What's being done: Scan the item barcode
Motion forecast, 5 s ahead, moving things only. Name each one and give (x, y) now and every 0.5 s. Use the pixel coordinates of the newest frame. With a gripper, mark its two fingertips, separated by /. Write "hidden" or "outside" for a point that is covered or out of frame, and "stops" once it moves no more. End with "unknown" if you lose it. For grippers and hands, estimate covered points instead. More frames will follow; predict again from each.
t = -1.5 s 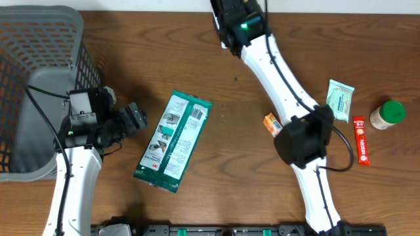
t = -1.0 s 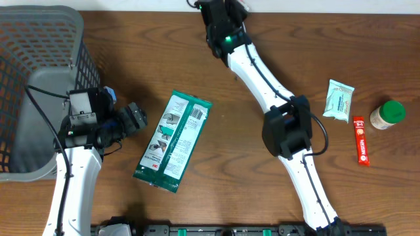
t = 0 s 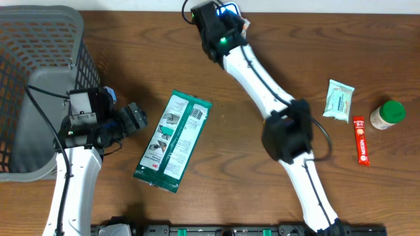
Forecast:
small orange tissue pack: (241, 25) (271, 60) (301, 95) (329, 125) (345, 130) (347, 133) stops
small orange tissue pack: (274, 126) (274, 126) (274, 126) (274, 126) (274, 126) (274, 126) (270, 125) (259, 124) (248, 123) (242, 120) (237, 117)
robot's right gripper: (239, 21)/(239, 21) (277, 64)/(277, 64) (307, 94)/(307, 94) (328, 122)/(339, 122) (316, 122)/(348, 123) (315, 105)/(343, 108) (297, 119)/(298, 119) (262, 134)/(263, 134) (258, 129)/(263, 130) (246, 126)/(251, 128) (245, 115)/(250, 116)

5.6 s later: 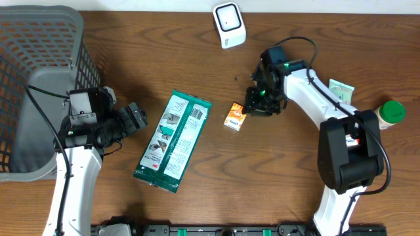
small orange tissue pack: (236, 116) (234, 117) (234, 116) (234, 115) (235, 116) (235, 116) (235, 116) (237, 116) (258, 111) (267, 109) (267, 109)
robot's right gripper: (243, 112)/(250, 113) (238, 117)/(242, 118) (236, 113)/(245, 114) (239, 113)/(246, 114) (239, 111)/(245, 111) (241, 113)/(242, 113) (243, 117)/(251, 118) (242, 118)/(242, 118) (267, 98)/(267, 98) (279, 64)/(297, 64) (276, 96)/(295, 96)

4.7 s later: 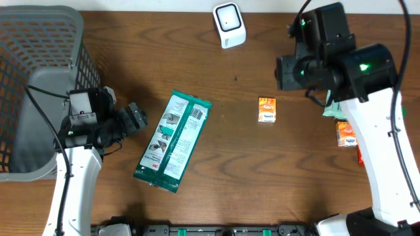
small orange tissue pack: (267, 109) (267, 109) (267, 109) (267, 109) (267, 109) (268, 110) (268, 111) (268, 111) (267, 109) (268, 106) (279, 88)
robot's right gripper: (277, 74)/(298, 72) (273, 107)/(284, 107) (274, 111)/(278, 112) (271, 108)/(279, 110) (271, 106)/(279, 108) (272, 107)/(274, 108) (271, 111)/(279, 112) (271, 112)/(278, 113) (271, 111)/(277, 112) (272, 114)/(272, 114) (284, 89)/(284, 89)

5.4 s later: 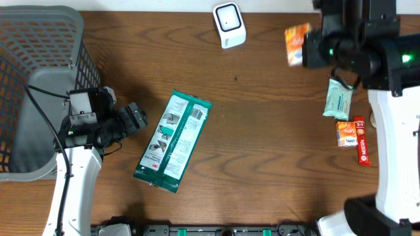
small orange tissue pack: (299, 45) hidden hidden (272, 56) (272, 56) (272, 56) (272, 57) (273, 61) (273, 65) (263, 72) (250, 63)
robot's right gripper: (307, 41)/(307, 41) (260, 9)/(260, 9) (255, 35)/(260, 31) (310, 67)/(325, 67) (314, 71)/(314, 71) (276, 70)/(288, 66) (270, 64)/(283, 57) (265, 60)/(275, 52) (273, 65)/(273, 65) (257, 90)/(257, 90) (253, 58)/(253, 58)

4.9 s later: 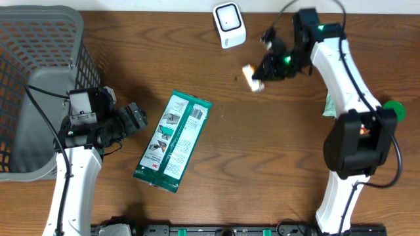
small orange tissue pack: (253, 78) (240, 5) (232, 2) (230, 4) hidden hidden (310, 44) (321, 78) (337, 105) (352, 112) (361, 117)
robot's right gripper: (254, 74)/(254, 74) outside (231, 13)/(231, 13) (239, 2)/(239, 2) outside outside (329, 0)/(329, 0) (309, 83)/(309, 83) (352, 103)/(359, 106) (330, 102)/(358, 116) (284, 108)/(307, 119)

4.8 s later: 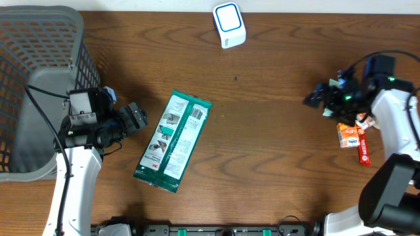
large green and white 3M packet: (173, 141) (173, 141) (173, 141) (173, 141) (191, 139) (209, 138) (219, 135) (221, 134) (221, 134) (219, 134) (217, 132)
robot's left gripper: (120, 128)/(145, 114) (120, 128)/(145, 114) (126, 130)/(149, 118) (141, 137)/(152, 131) (151, 138)/(166, 130) (185, 144)/(204, 140) (200, 142)/(220, 141) (194, 141)/(215, 137) (191, 140)/(213, 135) (190, 140)/(212, 134) (197, 131)/(217, 125)
robot's right gripper: (304, 101)/(328, 115) (264, 115)/(287, 120) (258, 114)/(281, 118) (258, 113)/(281, 118) (258, 113)/(281, 118) (258, 114)/(282, 118) (256, 117)/(271, 119) (240, 123)/(242, 123) (237, 128)/(237, 128) (235, 128)/(235, 128) (230, 130)/(230, 130)

